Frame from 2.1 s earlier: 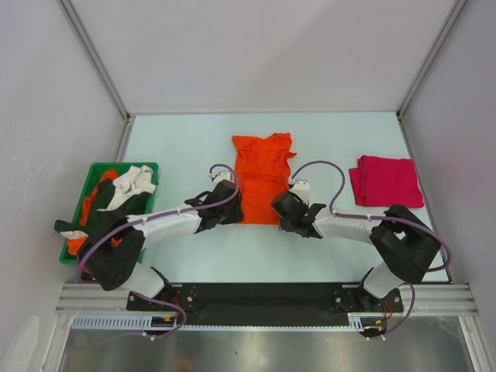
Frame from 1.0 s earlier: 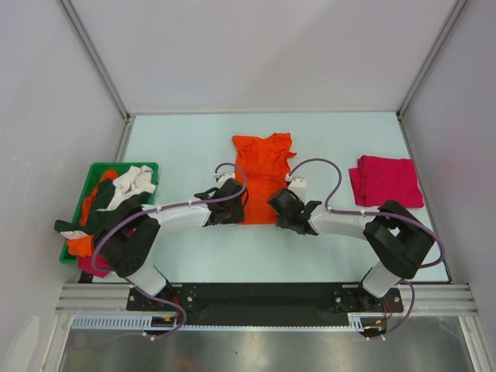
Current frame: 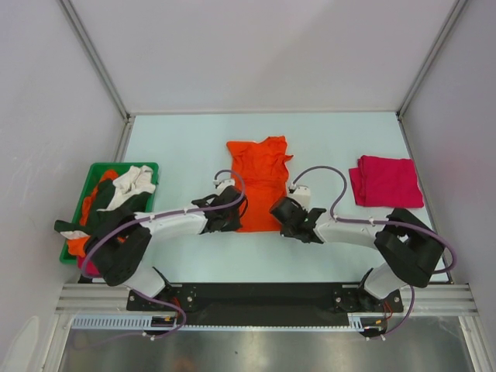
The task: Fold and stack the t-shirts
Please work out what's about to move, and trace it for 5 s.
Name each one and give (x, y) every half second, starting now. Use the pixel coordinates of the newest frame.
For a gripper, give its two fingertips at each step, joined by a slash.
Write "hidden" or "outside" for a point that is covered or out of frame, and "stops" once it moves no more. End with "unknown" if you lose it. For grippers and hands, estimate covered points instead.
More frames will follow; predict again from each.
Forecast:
orange t-shirt: (259, 185) (264, 201) (265, 188) (265, 179) (264, 176) (265, 171) stops
robot's left gripper: (236, 225)/(236, 225) (234, 237)/(234, 237) (237, 205)/(237, 205) (240, 183)/(240, 183) (241, 156)/(241, 156) (241, 152)/(241, 152) (226, 149)/(243, 145) (239, 158)/(248, 155) (245, 159)/(256, 156) (232, 162)/(251, 158) (220, 180)/(239, 176)
robot's right gripper: (288, 228)/(288, 228) (288, 248)/(288, 248) (291, 213)/(291, 213) (296, 177)/(296, 177) (293, 155)/(293, 155) (289, 154)/(289, 154) (282, 148)/(298, 151) (275, 163)/(275, 163) (280, 159)/(280, 160) (274, 155)/(282, 156) (288, 163)/(298, 166)

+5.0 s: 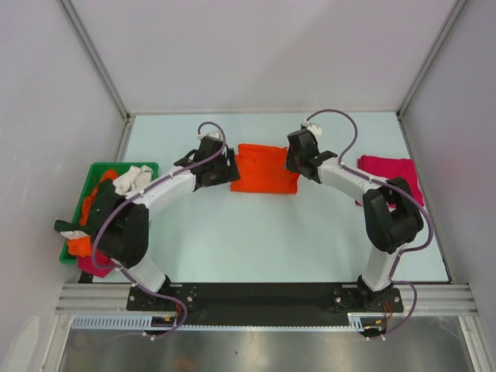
orange t-shirt: (265, 170) (265, 170) (265, 170) (264, 169) (265, 172) (270, 173) (299, 172) (332, 166) (356, 169) (362, 175) (368, 185)
robot's left gripper: (220, 180)/(239, 176) (218, 187)/(238, 183) (218, 192)/(237, 188) (218, 192)/(237, 189) (217, 194)/(235, 191) (216, 195)/(234, 192) (216, 197)/(234, 194) (215, 205)/(233, 202) (218, 208)/(236, 205) (221, 210)/(239, 207) (226, 212)/(243, 211)
robot's right gripper: (288, 164)/(298, 166) (286, 166)/(299, 171) (284, 174)/(299, 179) (282, 171)/(291, 175) (288, 177)/(288, 177) (296, 176)/(296, 176) (313, 158)/(313, 158) (346, 147)/(346, 147) (369, 150)/(369, 150) (381, 155)/(381, 155) (395, 180)/(395, 180)

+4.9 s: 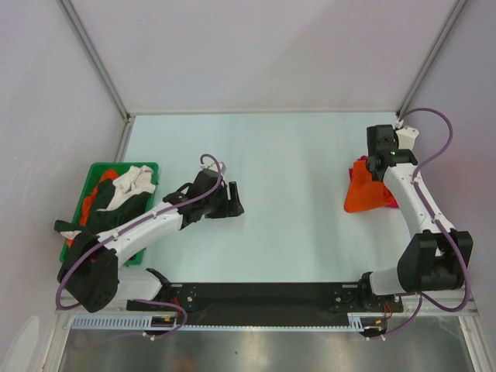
orange t-shirt: (370, 185) (364, 184) (345, 163) (349, 169) (356, 176) (366, 178) (377, 180) (379, 184) (379, 185) (379, 187) (380, 190)
robot's left gripper: (225, 212)/(243, 210) (229, 214)/(246, 212) (229, 214)/(247, 213) (230, 214)/(247, 213) (231, 216)/(248, 215) (233, 217)/(250, 216) (236, 216)/(253, 215) (238, 216)/(255, 216) (239, 216)/(256, 216) (244, 216)/(261, 217) (266, 201)/(282, 201)
robot's right gripper: (395, 178)/(395, 178) (384, 175)/(384, 175) (360, 141)/(360, 141) (357, 128)/(357, 128) (374, 153)/(374, 153) (393, 169)/(393, 169) (409, 180)/(409, 180) (413, 196)/(413, 196) (410, 197)/(410, 197) (406, 175)/(417, 183) (384, 166)/(394, 173)

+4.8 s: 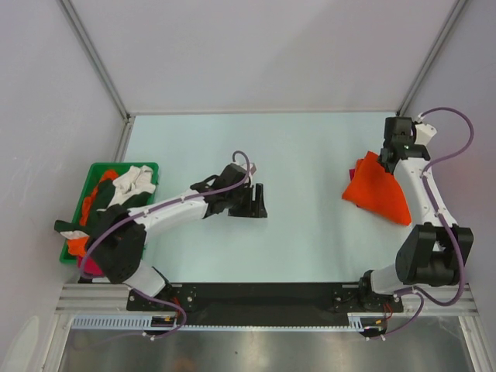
orange t-shirt: (380, 189) (381, 190) (383, 188) (384, 188) (383, 189) (381, 190) (381, 190) (383, 189) (384, 189) (390, 191) (401, 193)
folded magenta t-shirt: (387, 181) (387, 181) (387, 181) (387, 181) (387, 181) (387, 181) (387, 181) (387, 181) (387, 181) (389, 181) (397, 185)
robot's left gripper: (250, 214)/(266, 215) (290, 188)/(305, 189) (273, 217)/(288, 218) (263, 217)/(278, 220) (265, 221)/(280, 224) (267, 217)/(283, 221) (294, 190)/(310, 193) (267, 216)/(282, 219) (251, 211)/(267, 215) (246, 213)/(263, 217) (244, 216)/(261, 220)
robot's right gripper: (391, 164)/(402, 172) (374, 178)/(382, 184) (333, 176)/(341, 179) (337, 185)/(344, 187) (356, 194)/(362, 197) (371, 188)/(382, 196) (386, 195)/(401, 209) (342, 177)/(358, 184) (336, 181)/(351, 188) (348, 188)/(362, 197) (350, 195)/(365, 203)

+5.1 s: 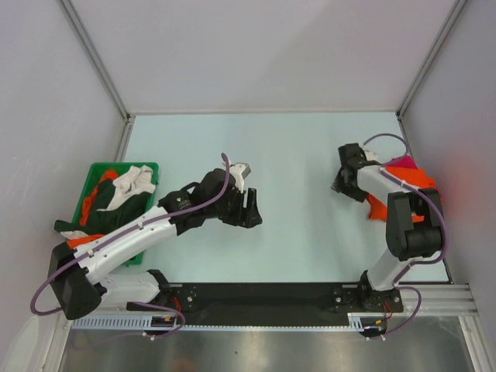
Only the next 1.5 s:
robot's left gripper: (244, 216)/(261, 220) (229, 213)/(247, 216) (192, 191)/(214, 190) (164, 182)/(191, 176)
robot's right gripper: (341, 191)/(357, 198) (304, 151)/(325, 154) (275, 197)/(295, 192) (290, 191)/(311, 187)

